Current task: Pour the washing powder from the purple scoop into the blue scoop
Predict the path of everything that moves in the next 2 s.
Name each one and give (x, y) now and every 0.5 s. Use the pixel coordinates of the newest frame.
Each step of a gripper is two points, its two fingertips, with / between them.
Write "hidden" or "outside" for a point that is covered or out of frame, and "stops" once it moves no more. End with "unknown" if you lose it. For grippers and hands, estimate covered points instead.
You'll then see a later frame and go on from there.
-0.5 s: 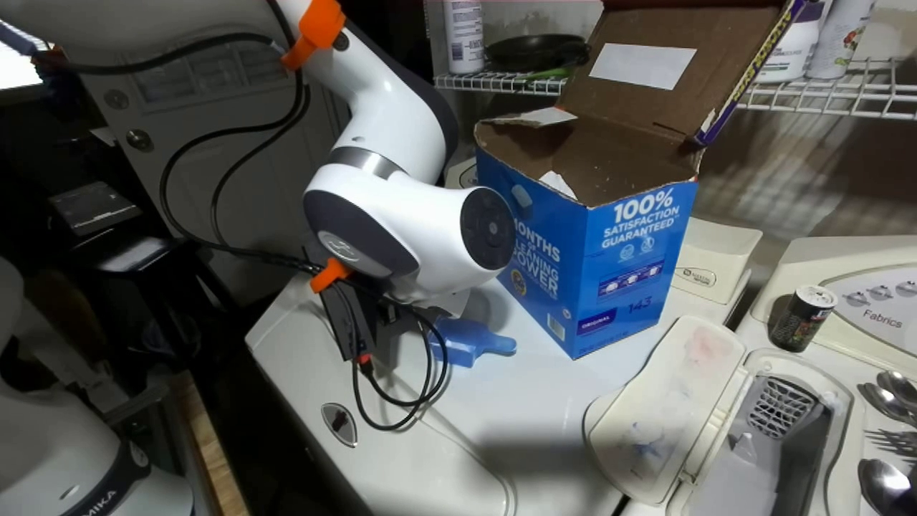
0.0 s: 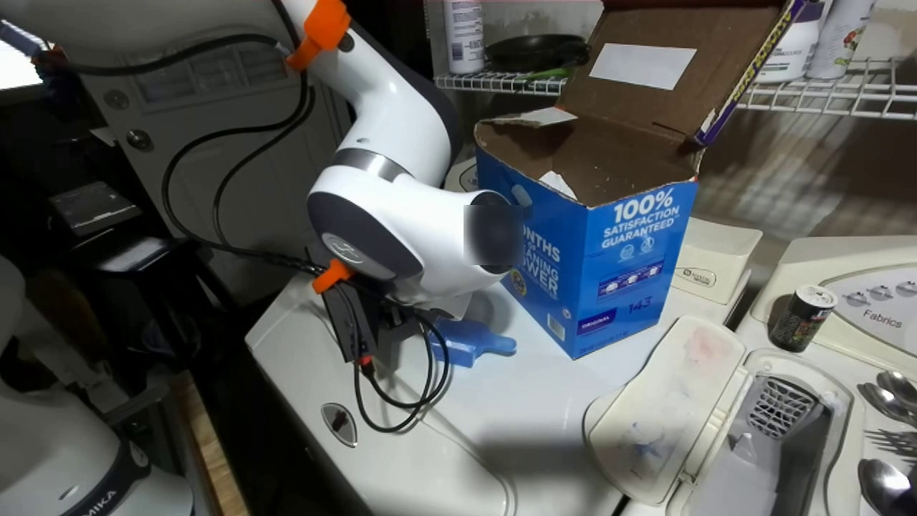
gripper: (362, 310)/(349, 275) (372, 308)/(354, 258) (362, 286)/(352, 239) (352, 277)/(346, 231) (352, 278)/(346, 232)

